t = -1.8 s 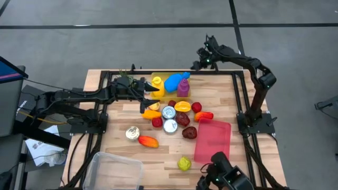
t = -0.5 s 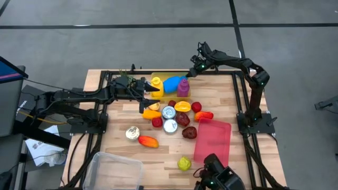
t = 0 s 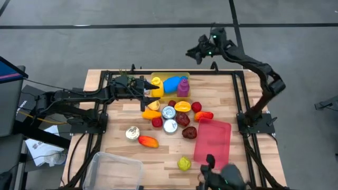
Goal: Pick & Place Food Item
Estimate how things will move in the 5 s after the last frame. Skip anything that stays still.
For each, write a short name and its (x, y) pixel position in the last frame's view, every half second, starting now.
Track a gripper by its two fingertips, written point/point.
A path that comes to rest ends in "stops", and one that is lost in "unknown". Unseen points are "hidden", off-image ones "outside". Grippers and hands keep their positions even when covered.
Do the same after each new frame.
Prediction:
robot's left gripper: (160, 88)/(161, 97) (164, 87)/(166, 97) (168, 83)/(170, 95) (172, 81)/(174, 92) (172, 82)/(174, 93) (170, 83)/(172, 93) (172, 88)/(172, 89) (173, 87)/(173, 87) (172, 84)/(172, 84) (148, 106)/(147, 109) (137, 116)/(130, 130)
robot's right gripper: (185, 54)/(186, 51) (184, 65)/(185, 59) (192, 95)/(194, 88) (198, 106)/(200, 99) (198, 107)/(200, 100) (198, 107)/(200, 100) (198, 107)/(200, 100) (198, 107)/(200, 100) (196, 112)/(198, 105) (184, 124)/(186, 115) (181, 121)/(185, 110)

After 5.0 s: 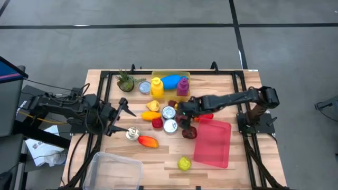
dark red apple: (182, 119) (182, 119) (178, 119) (163, 119) (146, 128) (143, 131) (143, 129) (142, 128) (141, 127) (122, 146) (112, 163)
robot's left gripper: (137, 116)/(130, 130) (136, 116)/(129, 130) (136, 117)/(129, 130) (135, 119)/(129, 131) (141, 118)/(135, 131) (146, 122)/(137, 137) (146, 126)/(136, 140) (150, 121)/(142, 136) (145, 121)/(140, 132) (129, 143)/(119, 151) (117, 164)/(105, 169)
robot's right gripper: (181, 121)/(185, 110) (181, 127)/(185, 116) (180, 124)/(183, 117) (160, 127)/(162, 118) (144, 134)/(145, 124) (143, 134)/(144, 124) (142, 130)/(143, 120) (141, 127)/(142, 117) (142, 136)/(143, 123) (149, 155)/(147, 140) (153, 154)/(152, 139)

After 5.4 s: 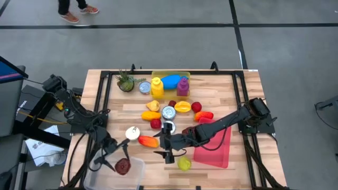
dark red apple: (123, 166) (127, 182) (128, 185) stops
small bright red apple: (156, 123) (156, 123) (156, 123) (155, 126) (153, 129) (148, 137) (140, 151) (134, 167) (132, 170) (129, 170) (127, 169)
robot's left gripper: (129, 161)/(116, 172) (131, 156)/(117, 169) (137, 129)/(132, 145) (137, 129)/(133, 144) (138, 128)/(133, 144) (136, 129)/(131, 144) stops
robot's right gripper: (154, 151)/(154, 137) (156, 147)/(157, 134) (156, 127)/(158, 116) (155, 130)/(157, 120) (154, 131)/(155, 124) (149, 136)/(149, 129) (143, 158)/(141, 150) (136, 170)/(133, 162) (136, 176)/(130, 164) (145, 156)/(143, 143) (148, 149)/(149, 137)

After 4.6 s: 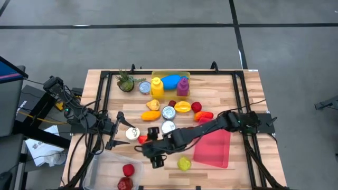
red-orange mango: (148, 141) (148, 141) (148, 141) (148, 144) (146, 146) (138, 141) (129, 137) (122, 143) (109, 162) (111, 169) (110, 171)
robot's left gripper: (135, 128)/(130, 143) (134, 129)/(129, 144) (134, 129)/(129, 144) (134, 129)/(129, 144) (134, 129)/(129, 144) (134, 133)/(127, 149) (137, 132)/(135, 144) (129, 142)/(124, 151) (114, 168)/(104, 173) (121, 166)/(107, 175) (132, 142)/(125, 157)
robot's right gripper: (147, 154)/(146, 141) (148, 148)/(148, 136) (150, 145)/(152, 135) (152, 146)/(153, 140) (151, 147)/(151, 139) (135, 138)/(136, 130) (132, 138)/(133, 131) (144, 153)/(144, 138) (154, 154)/(154, 142) (156, 153)/(156, 140) (155, 132)/(155, 120)

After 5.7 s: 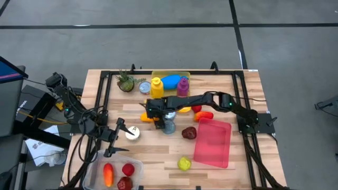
yellow-orange mango: (151, 117) (149, 119) (148, 120) (147, 124) (147, 131) (143, 127) (140, 128) (138, 128) (136, 129) (121, 145) (111, 162)
robot's left gripper: (135, 135)/(130, 150) (137, 131)/(133, 146) (137, 131)/(133, 146) (136, 131)/(132, 146) (134, 125)/(130, 140) (138, 125)/(133, 141) (139, 114)/(137, 128) (145, 122)/(140, 137) (144, 128)/(141, 137) (130, 148)/(123, 155) (118, 168)/(109, 172)
robot's right gripper: (155, 122)/(154, 112) (153, 123)/(153, 118) (154, 126)/(154, 123) (154, 129)/(155, 124) (152, 135)/(154, 131) (147, 132)/(149, 128) (149, 136)/(151, 131) (144, 131)/(146, 126) (141, 134)/(143, 129) (151, 145)/(152, 135) (158, 146)/(158, 136)

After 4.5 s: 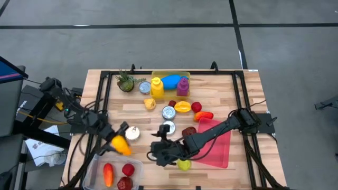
small bright red apple: (128, 169) (128, 169) (133, 171) stops
yellow-orange mango: (121, 145) (111, 162) (118, 173) (119, 176) stops
robot's left gripper: (130, 148)/(123, 155) (118, 168)/(109, 172) (127, 163)/(112, 173) (130, 157)/(117, 169) stops
robot's right gripper: (151, 145)/(152, 135) (158, 146)/(158, 136) (166, 144)/(167, 134) (180, 161)/(181, 151) (185, 172)/(186, 162) (184, 167)/(186, 156) (185, 168)/(187, 158) (181, 163)/(182, 154) (186, 161)/(187, 158) (183, 170)/(187, 155) (180, 173)/(183, 157)

